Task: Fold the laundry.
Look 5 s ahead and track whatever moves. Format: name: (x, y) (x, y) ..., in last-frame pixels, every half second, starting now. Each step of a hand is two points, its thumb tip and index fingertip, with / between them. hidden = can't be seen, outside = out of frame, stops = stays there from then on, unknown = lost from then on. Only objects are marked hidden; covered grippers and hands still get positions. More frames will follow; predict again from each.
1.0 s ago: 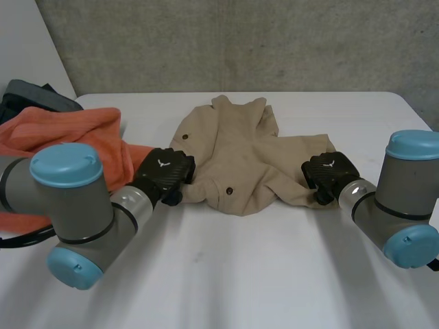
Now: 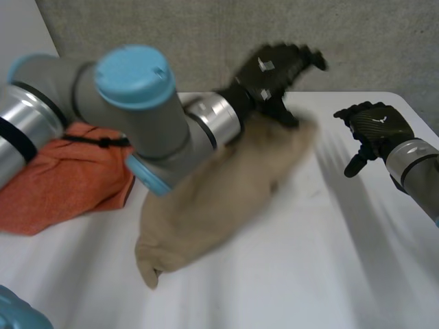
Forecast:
khaki shorts: (219, 190) (223, 185) (226, 180) (230, 175) (234, 135) (236, 119) (233, 138) (236, 141) (239, 130) (239, 131) (238, 147)
left robot hand: (295, 125)/(324, 68) (245, 149)/(266, 106) (195, 172)/(209, 143) (145, 196)/(151, 181) (155, 97)/(161, 83) (164, 73)/(172, 51) (171, 161)/(184, 118) (178, 222)/(187, 166) (191, 210)/(188, 157) (190, 189)/(175, 143) (181, 184)/(175, 146)
right robot hand: (348, 174)/(335, 115) (328, 172)/(315, 129) (309, 170)/(296, 142) (289, 169)/(276, 156) (297, 109)/(287, 93) (300, 90)/(292, 72) (297, 130)/(289, 113) (277, 124)/(270, 108) (250, 99)/(244, 83) (244, 92)/(239, 74) (266, 118)/(258, 102)

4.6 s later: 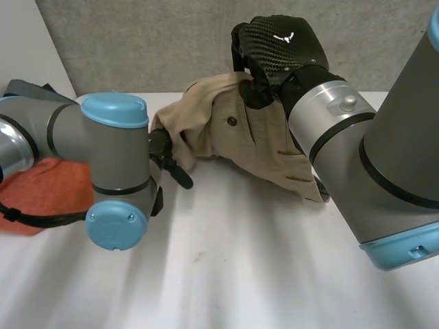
khaki shorts: (239, 132) (237, 151) (236, 170) (237, 178) (241, 168) (246, 158) (248, 153) (264, 202) (262, 107) (256, 129) (251, 141)
left robot hand: (189, 185)/(171, 141) (179, 183)/(176, 148) (169, 181)/(181, 155) (165, 179)/(185, 158) (170, 176)/(188, 155) (176, 173)/(191, 152) (179, 166)/(191, 147) (160, 274)/(184, 254) (173, 53)/(186, 33) (175, 125)/(186, 106) (173, 160)/(183, 144)
right robot hand: (244, 90)/(239, 73) (271, 125)/(263, 109) (299, 160)/(287, 145) (316, 183)/(301, 166) (318, 190)/(298, 162) (320, 196)/(295, 158) (316, 196)/(300, 178) (362, 258)/(336, 241) (347, 79)/(338, 58) (335, 143)/(326, 126) (326, 177)/(317, 161)

